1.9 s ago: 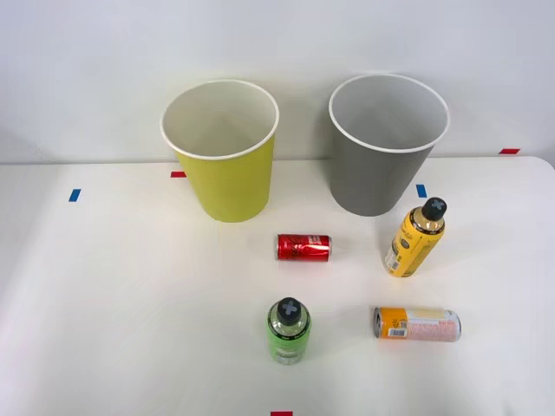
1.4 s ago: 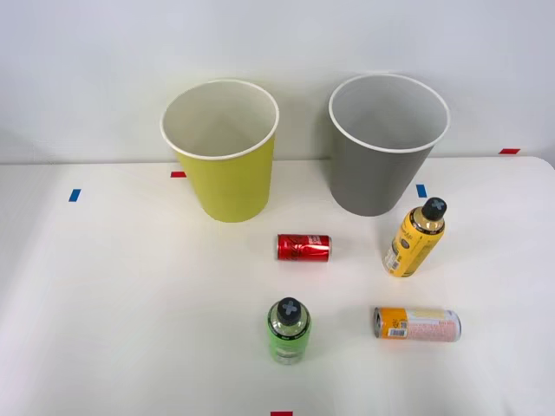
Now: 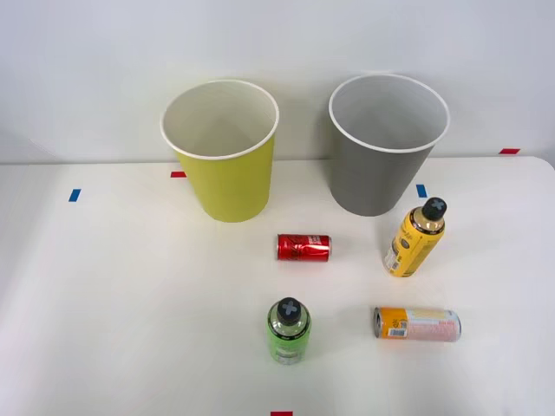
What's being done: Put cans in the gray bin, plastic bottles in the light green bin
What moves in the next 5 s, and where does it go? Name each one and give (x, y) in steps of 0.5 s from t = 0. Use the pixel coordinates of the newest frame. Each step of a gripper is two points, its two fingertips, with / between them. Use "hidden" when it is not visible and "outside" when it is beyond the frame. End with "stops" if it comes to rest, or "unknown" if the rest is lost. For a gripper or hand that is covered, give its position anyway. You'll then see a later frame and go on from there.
robot's right gripper: outside outside (453, 414)/(516, 367) (444, 388)/(486, 327) (418, 360)/(448, 297) (425, 352)/(446, 289) (431, 352)/(451, 291) (424, 353)/(443, 292) (418, 354)/(430, 290) (425, 362)/(432, 298) (422, 377)/(422, 309)

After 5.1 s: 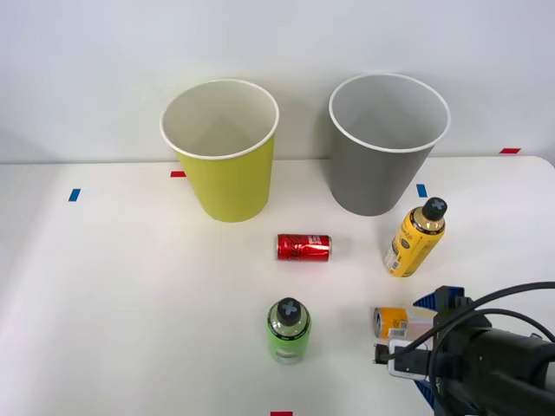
orange and pink can: (417, 324) (417, 324) (417, 324) (417, 324) (417, 316) (418, 315) hidden (387, 253) (389, 204) (390, 150) (388, 109)
robot's right gripper: (418, 376)/(419, 309) (399, 360)/(400, 298) (399, 351)/(400, 291) (394, 344)/(396, 286) (394, 324)/(394, 304) (398, 311)/(398, 307) (401, 303)/(401, 299) (370, 260)/(373, 256) (374, 185)/(378, 182) (383, 92)/(387, 90) (393, 32)/(398, 31)

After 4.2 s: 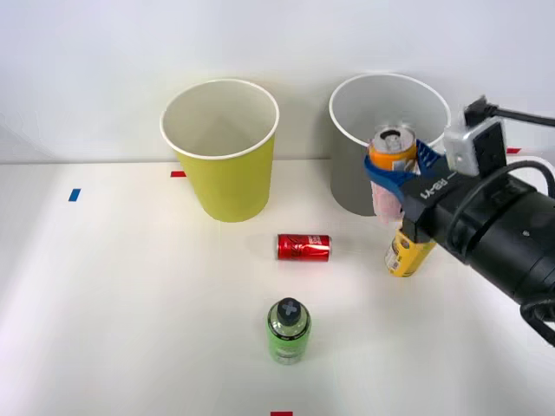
orange and pink can: (390, 175) (389, 134) (388, 92) (385, 61) (368, 133) hidden hidden hidden hidden hidden hidden
robot's right gripper: (378, 153)/(382, 150) (388, 54)/(392, 52) (390, 25)/(394, 24) (381, 31)/(390, 29) (352, 35)/(410, 20) (362, 34)/(426, 13) (411, 79)/(484, 57) (478, 139)/outside (528, 190)/outside (534, 243)/outside (528, 288)/outside

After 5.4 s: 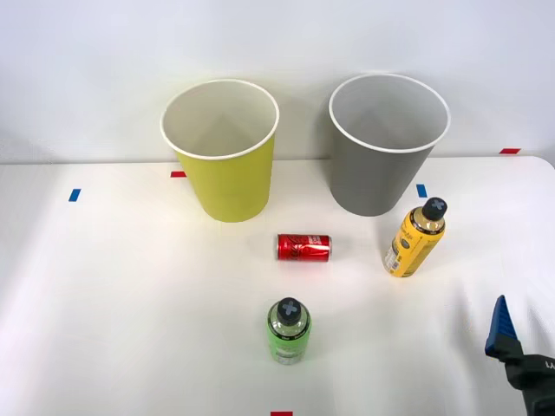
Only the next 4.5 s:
robot's right gripper: (505, 301)/outside (478, 320)/(538, 332) (459, 349)/(527, 350) (444, 376)/(511, 375) (435, 388)/(504, 390) (440, 393)/(510, 395) stops

